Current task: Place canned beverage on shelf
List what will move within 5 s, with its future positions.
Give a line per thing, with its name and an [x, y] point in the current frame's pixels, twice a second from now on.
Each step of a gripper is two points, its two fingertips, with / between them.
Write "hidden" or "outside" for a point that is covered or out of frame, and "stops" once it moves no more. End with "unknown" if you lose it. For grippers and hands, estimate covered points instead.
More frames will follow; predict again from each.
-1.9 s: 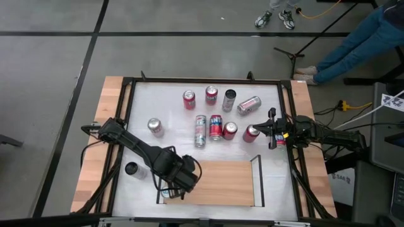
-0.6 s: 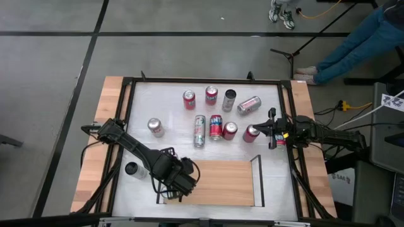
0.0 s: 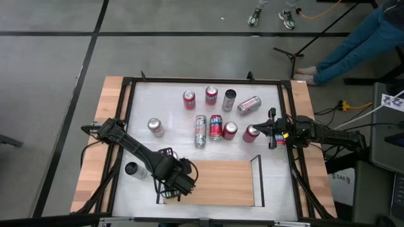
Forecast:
robot's left gripper: [170, 168]/[173, 178] [170, 167]/[172, 179] [170, 166]/[173, 180] [170, 167]/[173, 181] [174, 168]/[177, 183] [183, 161]/[186, 176] [194, 131]/[195, 145] [180, 119]/[181, 132] [175, 132]/[177, 144] [174, 141]/[175, 153] [176, 138]/[176, 151]

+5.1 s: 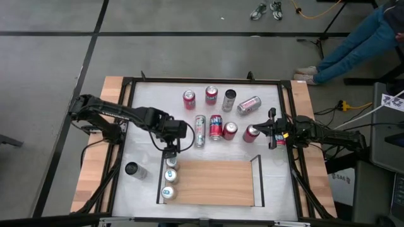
robot's left gripper: [176, 137]/[177, 150] [182, 125]/[183, 137] [182, 110]/[183, 122] [182, 99]/[183, 111] stops
robot's right gripper: [253, 127]/[253, 127] [253, 128]/[253, 123] [262, 120]/[262, 109] [252, 104]/[257, 94] [236, 91]/[242, 81] [228, 92]/[231, 82] [228, 95]/[231, 85] [227, 100]/[229, 90] stops

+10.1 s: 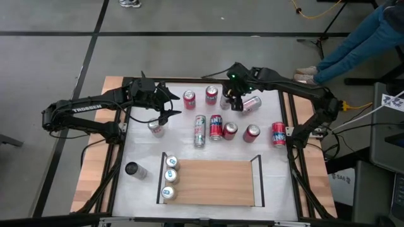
slim silver can with black top: [227, 98] [219, 114] [209, 139] [200, 166] [199, 173] [199, 174] stops
robot's right gripper: [227, 100]/[227, 91] [214, 112]/[215, 101] [207, 143]/[208, 131] [200, 174]/[200, 161] [198, 175]/[198, 162] [198, 176]/[198, 162] [198, 176]/[198, 162] [198, 177]/[198, 163] [199, 179]/[198, 165] stops

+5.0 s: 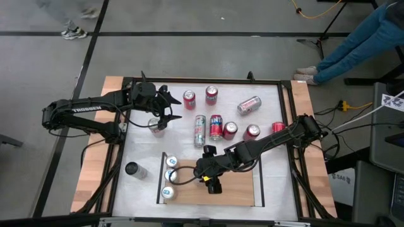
slim silver can with black top: [201, 176] [202, 177] [202, 177] [202, 177] [202, 177] [202, 177] [202, 176] [199, 176] [196, 176] [193, 175] [190, 176]
robot's left gripper: [182, 104]/[182, 117] [182, 104]/[182, 117] [182, 104]/[182, 117] [182, 104]/[182, 117] [181, 105]/[182, 117] [173, 108]/[173, 120] [155, 114]/[156, 125] [152, 114]/[154, 126] stops
robot's right gripper: [200, 180]/[199, 166] [200, 183]/[199, 165] [200, 184]/[199, 165] [201, 184]/[199, 165] [202, 185]/[200, 166] [201, 185]/[199, 166] [201, 185]/[199, 166] [200, 184]/[199, 165] [198, 183]/[197, 170] [192, 179]/[192, 166] [187, 184]/[186, 171]

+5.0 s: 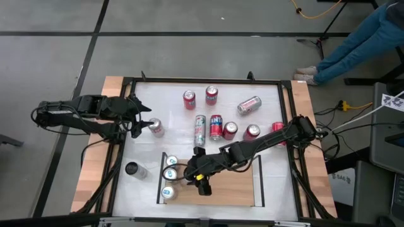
robot's left gripper: [152, 111]/[155, 123] [152, 111]/[155, 123] [152, 111]/[155, 123] [152, 111]/[155, 123] [152, 111]/[155, 123] [152, 111]/[155, 123] [138, 119]/[142, 127] [125, 138]/[135, 142] [123, 153]/[134, 157] [124, 164]/[137, 166] [127, 165]/[140, 167]
robot's right gripper: [187, 184]/[186, 171] [186, 182]/[186, 169] [186, 182]/[185, 170] [186, 182]/[185, 170] [187, 185]/[185, 167] [187, 184]/[185, 166] [194, 179]/[193, 162] [202, 178]/[199, 160] [205, 180]/[203, 162] [209, 182]/[206, 165] [209, 182]/[206, 165]

